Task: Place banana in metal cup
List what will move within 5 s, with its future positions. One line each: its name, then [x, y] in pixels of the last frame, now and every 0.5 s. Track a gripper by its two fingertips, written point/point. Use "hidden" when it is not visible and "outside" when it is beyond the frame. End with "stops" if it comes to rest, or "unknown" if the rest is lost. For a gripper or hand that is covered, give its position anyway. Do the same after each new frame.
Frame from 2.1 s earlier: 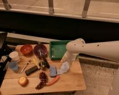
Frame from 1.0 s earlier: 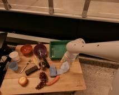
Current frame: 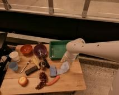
robot's right gripper: [62, 61]/[72, 66] [56, 57]/[66, 61] [45, 55]/[56, 56] [44, 55]/[55, 56] [36, 55]/[47, 54] [34, 55]/[45, 53] [33, 55]/[43, 54] [31, 56]/[41, 54] [29, 57]/[39, 56] [29, 58]/[38, 57] [29, 60]/[38, 59]

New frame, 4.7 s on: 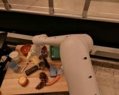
yellow banana: [36, 62] [36, 62] [36, 62] [36, 62] [35, 63] [35, 60] [35, 57] [38, 60] [40, 64] [41, 64] [41, 64]
robot's right gripper: [28, 59]/[38, 58] [30, 61]/[39, 59] [31, 62]/[40, 61] [33, 63]/[39, 62] [37, 62]/[37, 62] [37, 59]/[37, 59] [36, 55]/[37, 54] [40, 58]/[40, 58] [40, 63]/[43, 63] [38, 64]/[47, 63] [36, 62]/[49, 61]

